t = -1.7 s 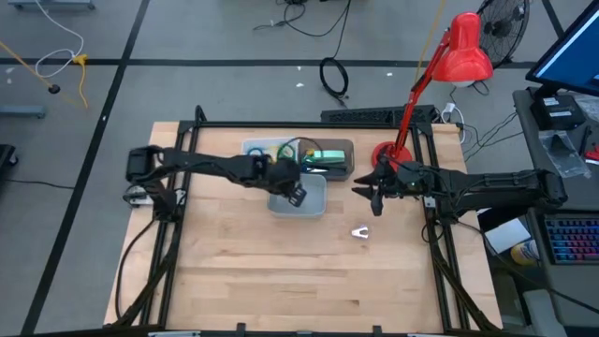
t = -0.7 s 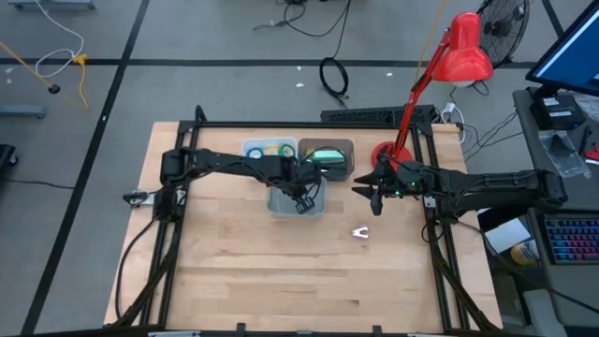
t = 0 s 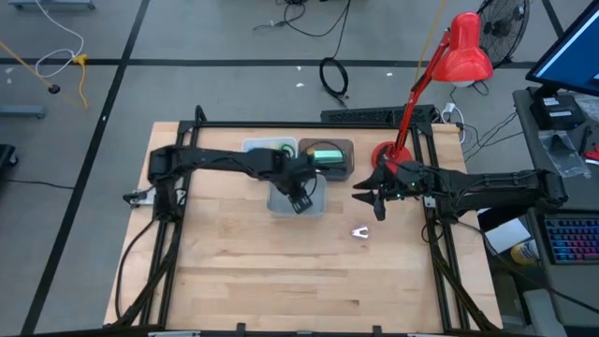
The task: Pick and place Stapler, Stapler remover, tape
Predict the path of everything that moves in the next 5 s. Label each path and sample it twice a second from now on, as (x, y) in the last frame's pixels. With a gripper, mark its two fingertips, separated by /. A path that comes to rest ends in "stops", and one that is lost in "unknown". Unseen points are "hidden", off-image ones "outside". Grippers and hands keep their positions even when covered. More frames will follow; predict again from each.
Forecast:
robot's left gripper: (299, 191)/(303, 196) (274, 189)/(277, 196) (262, 196)/(265, 203) (244, 198)/(246, 204) (230, 193)/(232, 200) (227, 193)/(229, 199) (233, 201)/(235, 206) (236, 204)/(237, 209) stops
robot's right gripper: (352, 194)/(353, 187) (355, 210)/(353, 202) (359, 224)/(356, 216) (361, 230)/(359, 221) (362, 229)/(361, 221) (361, 230)/(360, 223) (362, 229)/(361, 224) (362, 230)/(361, 223) (362, 234)/(361, 229) stops

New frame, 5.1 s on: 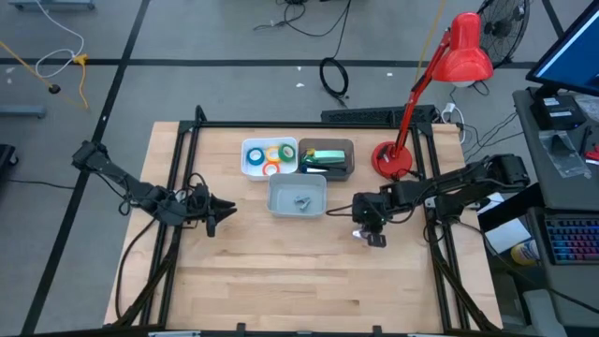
silver staple remover: (360, 233) (360, 230) (343, 221) (307, 199) (294, 195) (293, 194) (293, 196) (291, 198) stops
robot's left gripper: (236, 206)/(237, 211) (236, 206)/(237, 211) (236, 206)/(237, 212) (236, 210)/(237, 216) (236, 210)/(237, 216) (236, 210)/(237, 216) (236, 210)/(237, 215) (236, 210)/(237, 215) (238, 208)/(239, 214) (241, 198)/(241, 205) (227, 187)/(228, 193)
robot's right gripper: (363, 231)/(362, 230) (362, 227)/(362, 227) (350, 219)/(350, 219) (307, 189)/(307, 189) (295, 188)/(295, 188) (290, 187)/(290, 187) (288, 190)/(288, 190) (289, 193)/(289, 192) (286, 187)/(286, 183) (311, 170)/(311, 167) (334, 174)/(334, 171)

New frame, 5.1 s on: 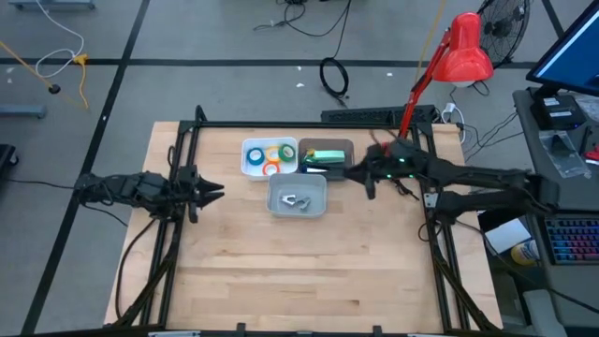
robot's left gripper: (225, 187)/(226, 193) (223, 187)/(223, 194) (230, 189)/(231, 196) (223, 189)/(224, 196) (228, 199)/(227, 206) (229, 192)/(229, 199) stops
robot's right gripper: (342, 174)/(342, 171) (369, 170)/(369, 168) (371, 181)/(371, 179) (376, 179)/(376, 177) (378, 182)/(378, 180) (378, 182)/(378, 180) (379, 178)/(379, 176) (381, 169)/(382, 167) stops

